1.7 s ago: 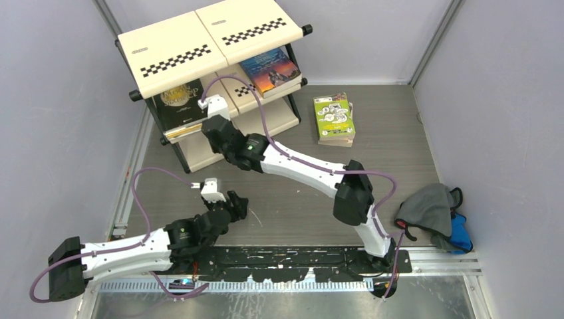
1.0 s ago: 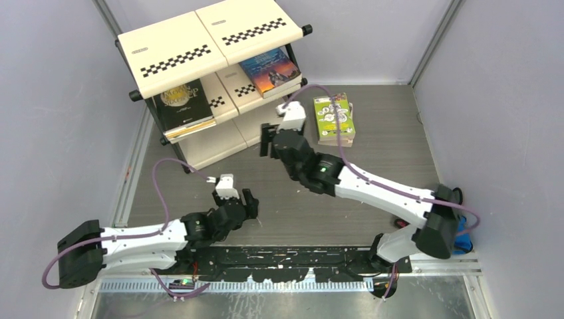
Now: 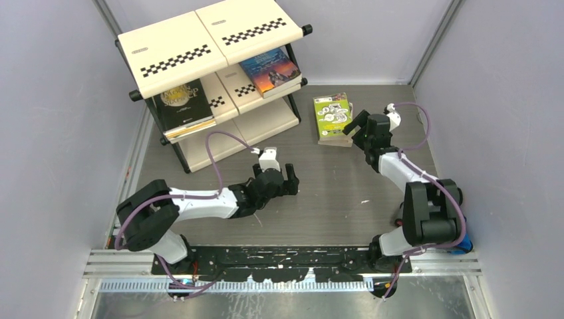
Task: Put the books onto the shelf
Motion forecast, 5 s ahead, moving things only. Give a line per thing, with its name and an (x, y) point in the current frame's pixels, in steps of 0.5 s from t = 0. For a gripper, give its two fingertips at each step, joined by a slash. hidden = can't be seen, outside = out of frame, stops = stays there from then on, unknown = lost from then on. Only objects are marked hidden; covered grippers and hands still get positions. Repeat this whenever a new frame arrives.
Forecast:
robot's left gripper: (276, 179)/(297, 179) (278, 174)/(299, 173) (279, 174)/(299, 173) (279, 174)/(299, 174) (279, 173)/(298, 172) (281, 168)/(301, 167) (292, 143)/(309, 139) (309, 133)/(323, 128) (312, 132)/(326, 126) (315, 131)/(328, 125) (317, 130)/(326, 127)
robot's right gripper: (347, 127)/(364, 141) (344, 124)/(358, 139) (345, 121)/(357, 136) (343, 120)/(353, 135) (342, 118)/(350, 131) (340, 121)/(348, 134) stops

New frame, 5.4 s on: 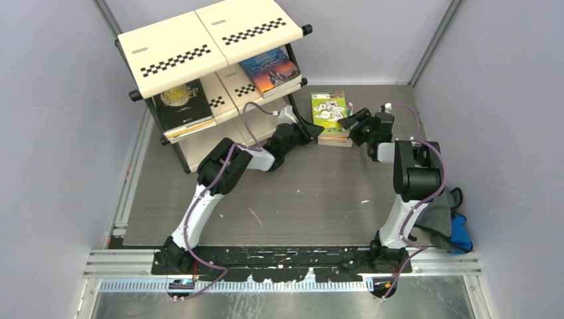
lime green book: (330, 115) (328, 121) (324, 124) (324, 126) (325, 127) (326, 129) (325, 132) (322, 134) (316, 135) (309, 134) (299, 129)
robot's left gripper: (317, 130)/(322, 127) (315, 133)/(319, 130) (310, 137)/(314, 134) (311, 135)/(314, 132) (312, 137)/(315, 133) (312, 138)/(315, 134) (312, 143)/(314, 139) (309, 147)/(311, 144) (305, 148)/(308, 145) (298, 155)/(301, 152) (291, 155)/(294, 153)
robot's right gripper: (338, 122)/(346, 132) (342, 124)/(352, 136) (340, 134)/(350, 148) (332, 136)/(341, 150) (330, 143)/(338, 158) (328, 139)/(333, 154) (328, 136)/(329, 149) (327, 141)/(327, 145) (325, 140)/(326, 144) (316, 144)/(319, 148) (308, 143)/(312, 146)

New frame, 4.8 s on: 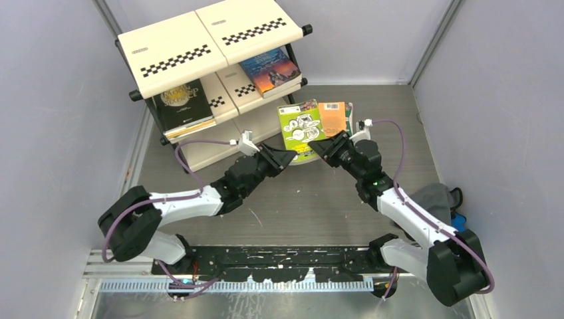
lime green book: (302, 132) (293, 123) (286, 110) (279, 90) (277, 77) (277, 75) (277, 73) stops
robot's left gripper: (292, 155)/(295, 153) (288, 155)/(292, 153) (276, 136)/(281, 134) (271, 114)/(275, 111) (269, 99)/(272, 96) (271, 97)/(275, 94) (269, 92)/(272, 88) stops
robot's right gripper: (310, 143)/(313, 146) (306, 141)/(310, 144) (295, 119)/(298, 122) (289, 99)/(293, 102) (286, 83)/(290, 87) (288, 82)/(292, 86) (287, 74)/(295, 81) (297, 67)/(309, 75) (312, 81)/(319, 83) (301, 96)/(301, 96) (292, 94)/(292, 94)

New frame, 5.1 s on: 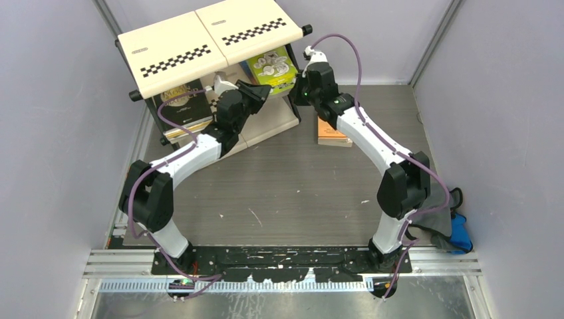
robot's right gripper: (290, 94)/(291, 94) (286, 97)/(288, 97) (286, 99)/(299, 102) (296, 79)/(302, 87) (294, 81)/(299, 90) (291, 90)/(297, 99) (288, 84)/(293, 93) (286, 82)/(290, 90) (285, 83)/(287, 87) (285, 83)/(287, 87) (284, 74)/(286, 78)

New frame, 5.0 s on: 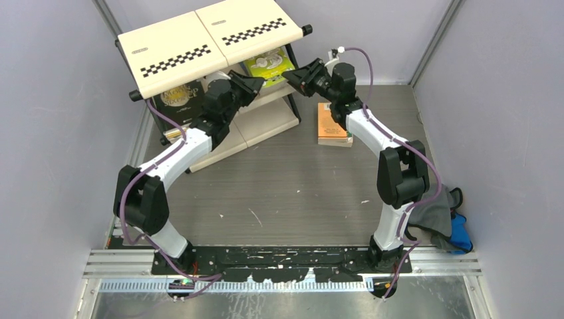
robot's left gripper: (259, 83)/(262, 79) (255, 82)/(261, 75) (249, 85)/(255, 77) (249, 85)/(256, 77) (249, 86)/(256, 78) (249, 86)/(256, 78) (251, 86)/(258, 78) (251, 87)/(258, 79) (257, 113)/(265, 106) (283, 150)/(293, 146) (292, 147)/(303, 143)
robot's right gripper: (284, 74)/(286, 78) (282, 68)/(284, 71) (282, 66)/(284, 70) (281, 68)/(284, 72) (283, 69)/(286, 73) (282, 67)/(287, 75) (285, 67)/(293, 75) (294, 68)/(304, 77) (321, 94)/(333, 102) (331, 130)/(344, 139) (333, 128)/(347, 136)

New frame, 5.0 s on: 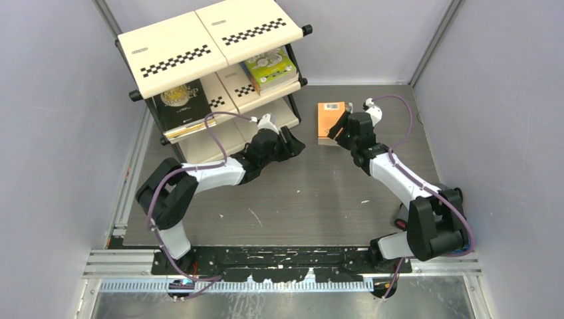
orange book: (332, 122) (332, 122) (332, 122) (332, 122) (332, 122) (333, 122) (333, 122) (331, 122) (329, 122) (323, 128) (309, 132)
robot's left gripper: (292, 148)/(303, 144) (290, 146)/(301, 141) (299, 138)/(309, 132) (308, 132)/(319, 125) (313, 133)/(323, 126) (316, 133)/(325, 126) (319, 133)/(327, 127) (320, 135)/(329, 128) (321, 136)/(325, 133) (315, 141)/(317, 139) (301, 146)/(303, 145)
robot's right gripper: (332, 130)/(347, 138) (334, 127)/(348, 135) (334, 123)/(347, 132) (333, 119)/(346, 127) (337, 114)/(348, 123) (336, 113)/(346, 122) (340, 112)/(348, 121) (338, 116)/(346, 124) (335, 117)/(342, 125) (333, 122)/(341, 130) (332, 128)/(342, 138)

